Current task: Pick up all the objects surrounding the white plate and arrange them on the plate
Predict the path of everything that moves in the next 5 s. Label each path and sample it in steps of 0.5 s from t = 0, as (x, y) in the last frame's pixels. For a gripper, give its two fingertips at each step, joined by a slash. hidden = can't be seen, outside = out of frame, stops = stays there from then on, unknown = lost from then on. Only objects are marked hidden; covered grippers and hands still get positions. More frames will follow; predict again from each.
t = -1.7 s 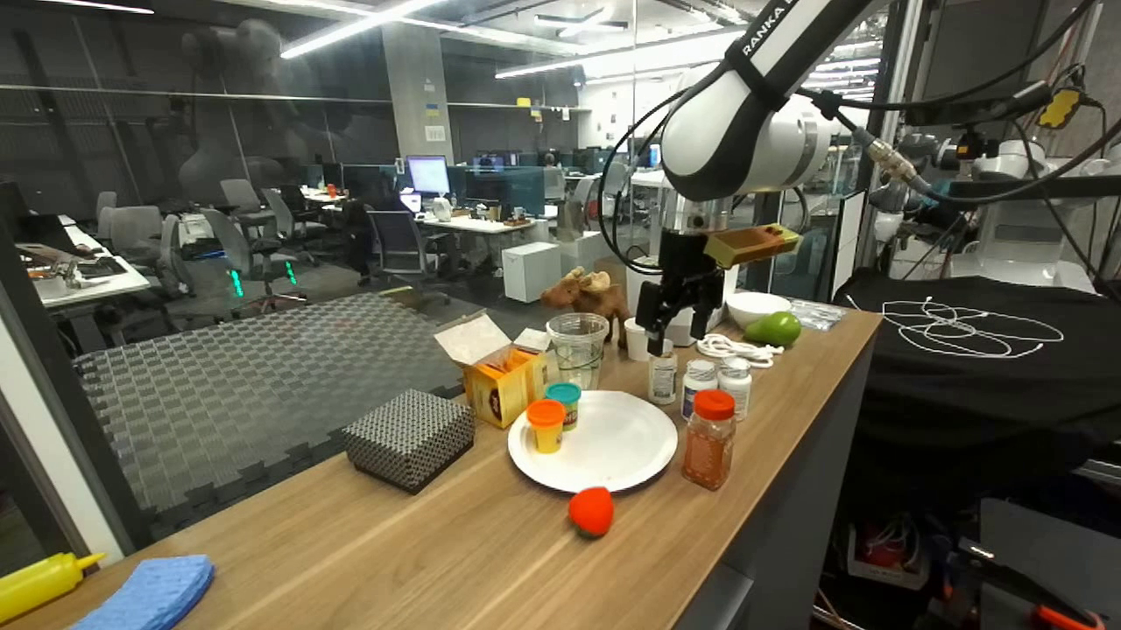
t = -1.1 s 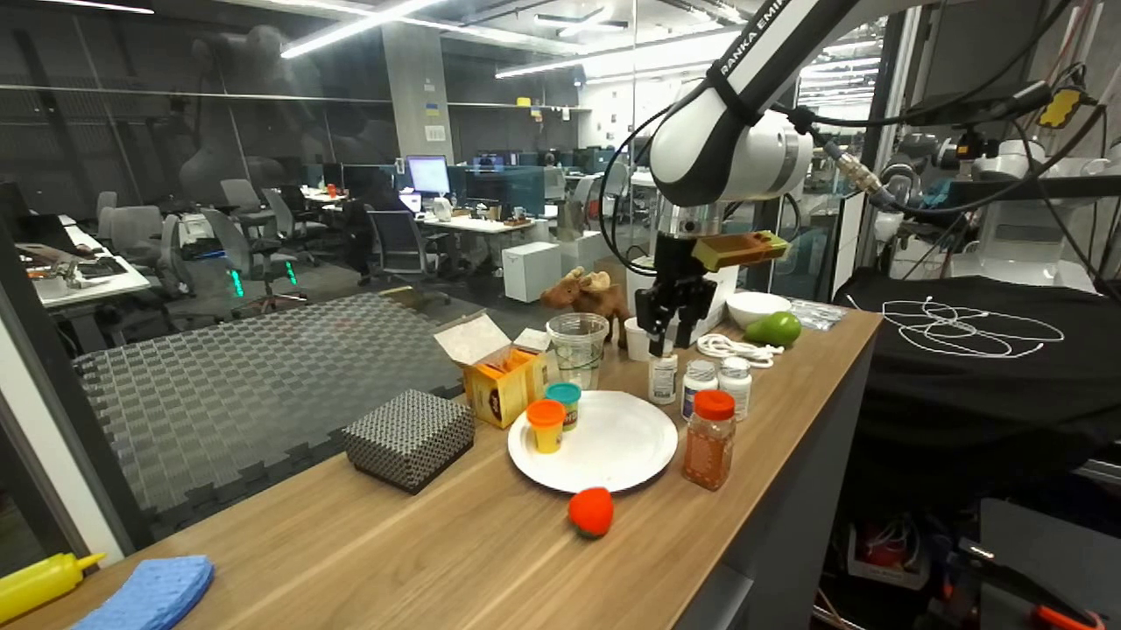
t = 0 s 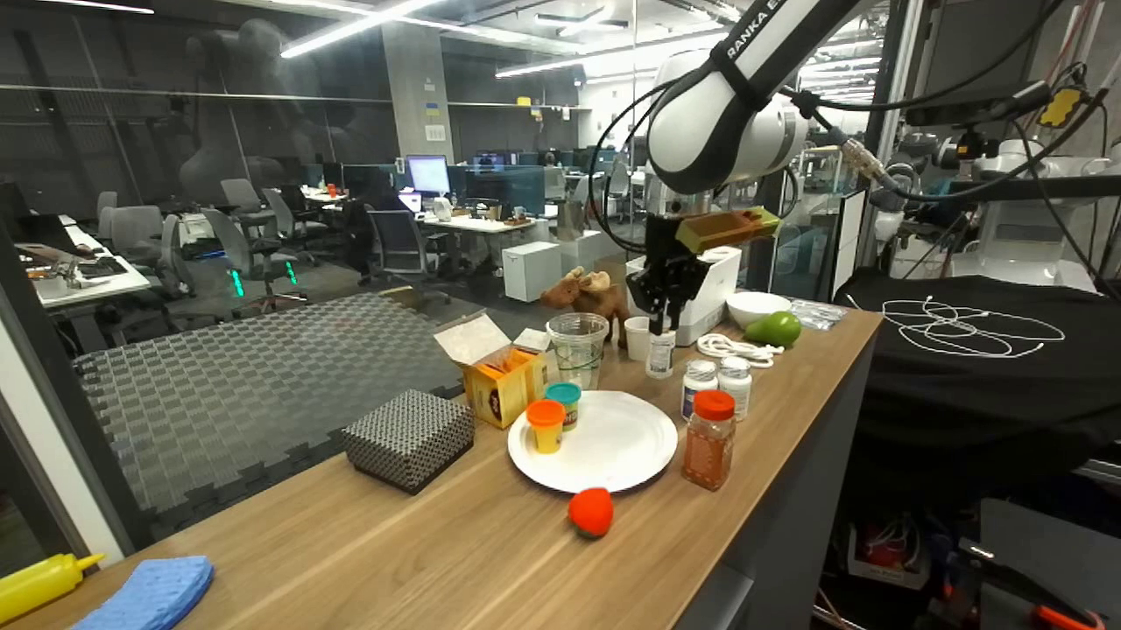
small white pill bottle: (660, 348) (638, 350) (619, 372) (605, 395) stops
gripper: (671, 329)/(657, 334) (649, 314)/(634, 321) (627, 352)/(613, 359) (615, 374)/(600, 382) (607, 371)/(592, 378) (609, 369)/(594, 375) (617, 367)/(585, 380) (646, 333)/(597, 347) (698, 327)/(647, 339) (719, 344)/(675, 363) (715, 354)/(679, 376)

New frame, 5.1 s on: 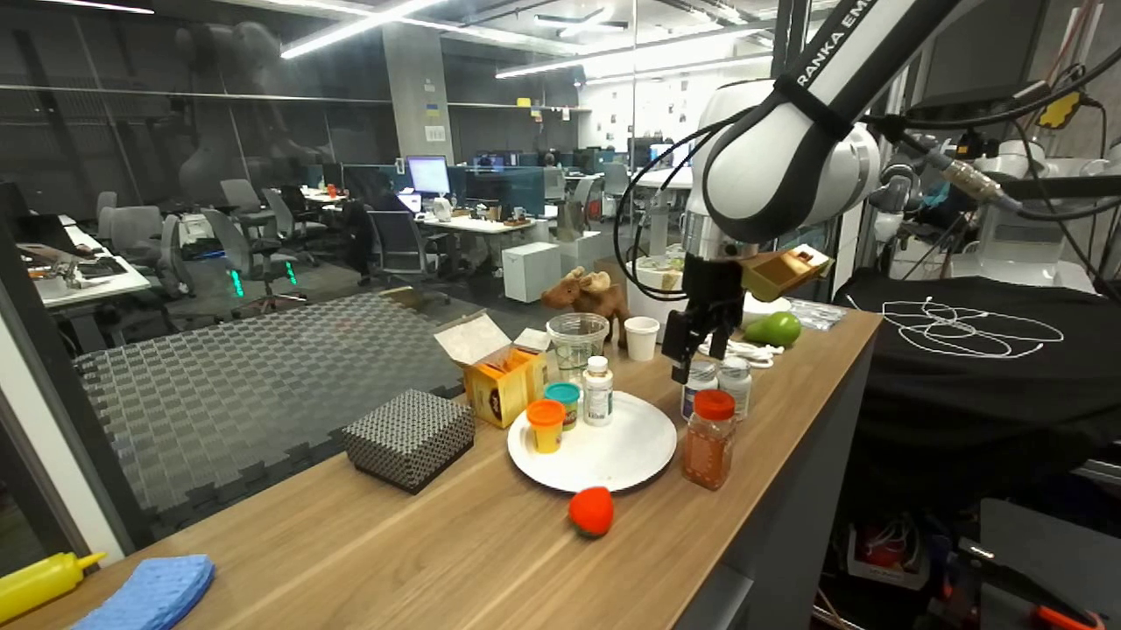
white bottle with purple label: (699, 392) (699, 392) (700, 391) (703, 390) (706, 389) (692, 379) (661, 378) (624, 404) (584, 429) (564, 438) (562, 437)
gripper: (715, 359)/(681, 382) (710, 357)/(681, 378) (709, 353)/(677, 376) (701, 365)/(678, 383) (705, 366)/(691, 378) (699, 358)/(682, 368) (666, 344)/(645, 353) (628, 378)/(606, 389) (584, 403)/(560, 414) (568, 412)/(543, 423) (577, 385)/(525, 405)

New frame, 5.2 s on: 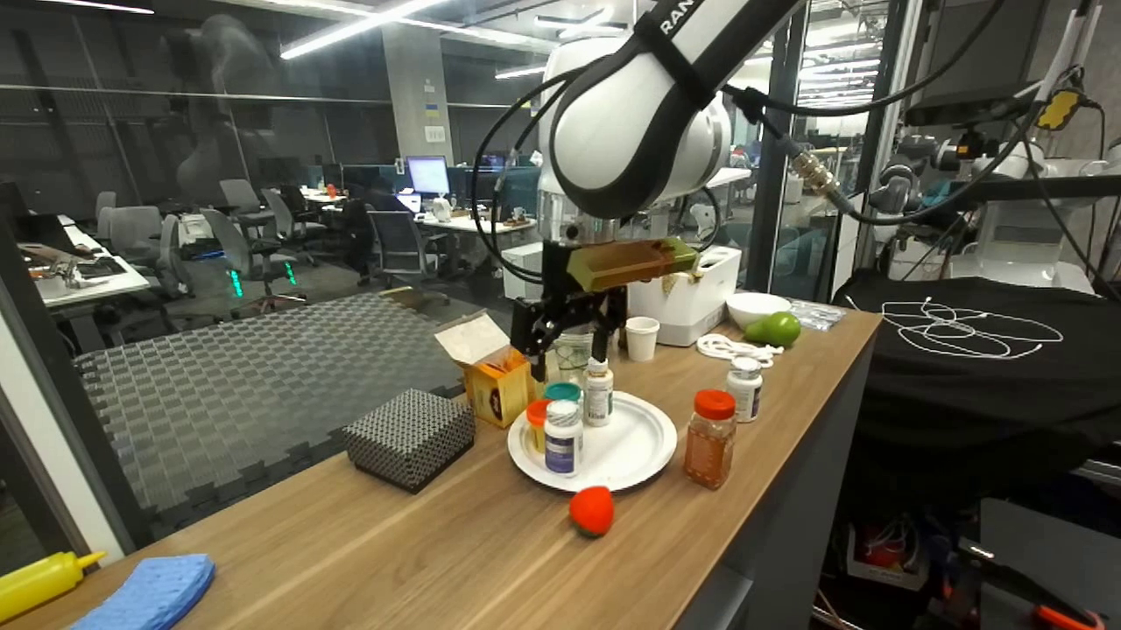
gripper: (595, 362)/(539, 381) (697, 350)/(636, 362) (771, 355)/(708, 361) (787, 358)/(724, 363) (773, 371)/(710, 368) (751, 375)/(716, 372) (739, 359)/(733, 359) (760, 355)/(726, 356) (765, 352)/(700, 355) (766, 369)/(701, 372) (760, 374)/(707, 377)

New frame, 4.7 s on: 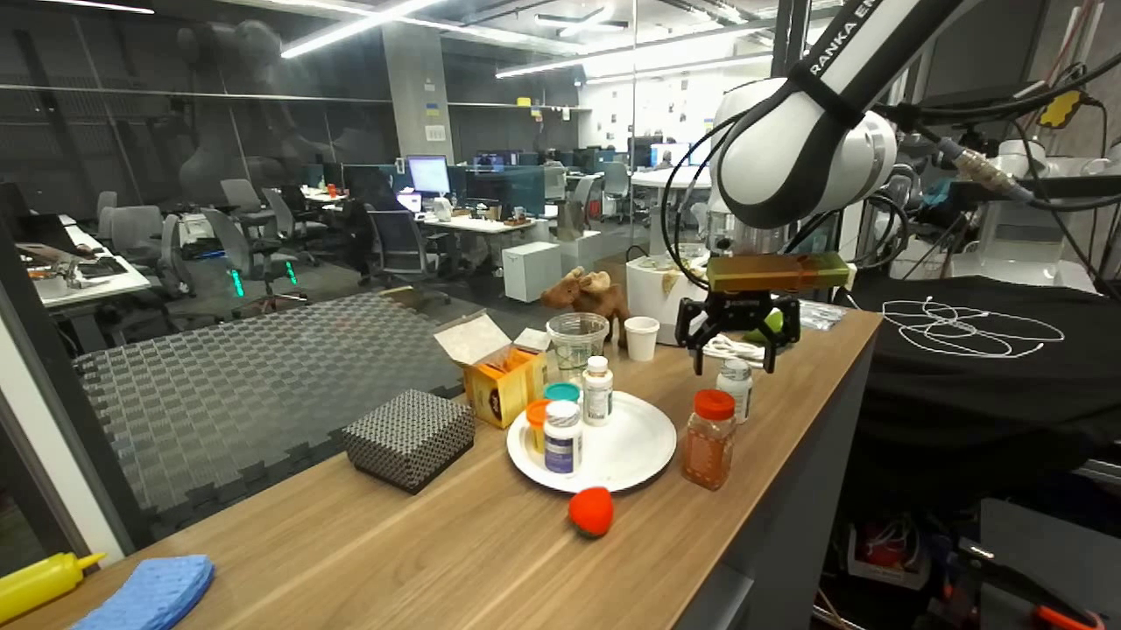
white bottle with grey label: (732, 390) (731, 390) (726, 384) (706, 344) (655, 329) (613, 367) (598, 393) (595, 406) (592, 415) stops
gripper: (766, 371)/(701, 374) (754, 377)/(714, 379) (747, 376)/(717, 376) (729, 333)/(699, 336) (678, 303)/(647, 308) (631, 351)/(602, 357) (618, 379)/(590, 387) (613, 385)/(585, 393) (610, 394)/(583, 402) (613, 386)/(572, 399) (622, 351)/(565, 365)

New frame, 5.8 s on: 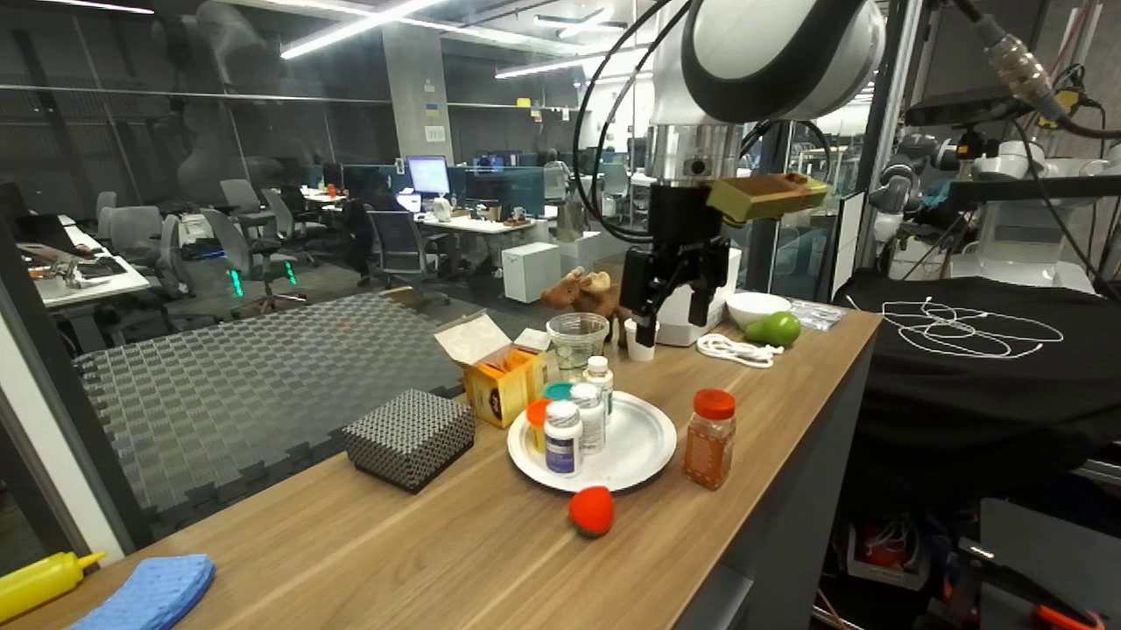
spice jar with red lid: (708, 439) (708, 439) (708, 439) (710, 436) (713, 432) (715, 428) (688, 415) (661, 402) (638, 394) (630, 403) (629, 408)
gripper: (695, 325)/(647, 345) (726, 362)/(686, 385) (737, 387)/(698, 414) (733, 399)/(696, 424) (724, 406)/(703, 421) (728, 395)/(706, 410) (703, 347)/(681, 360) (669, 346)/(648, 357) (647, 365)/(627, 376) (642, 378)/(621, 389) (645, 339)/(601, 356)

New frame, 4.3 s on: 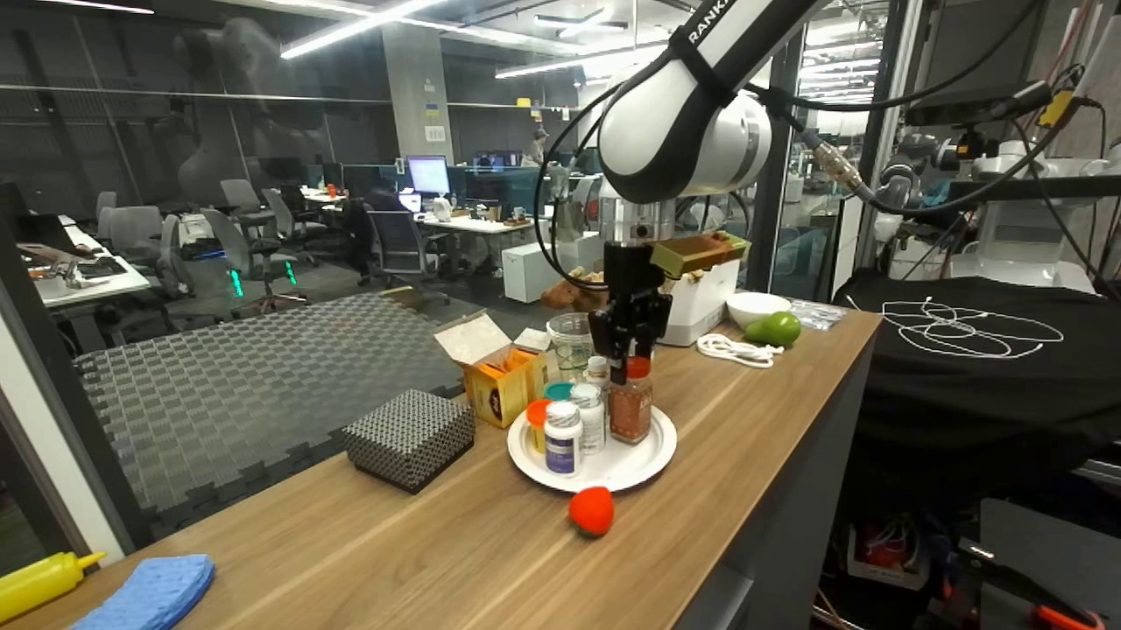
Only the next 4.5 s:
red toy strawberry: (592, 511) (592, 511) (592, 511) (592, 511) (592, 511) (591, 511) (586, 510) (576, 507) (588, 484) (620, 444)
gripper: (642, 372)/(621, 383) (645, 363)/(611, 379) (643, 301)/(583, 311) (664, 373)/(577, 375) (641, 465)/(555, 458) (624, 524)/(541, 511) (609, 513)/(552, 503) (598, 516)/(556, 509) (603, 491)/(560, 486) (642, 443)/(603, 439)

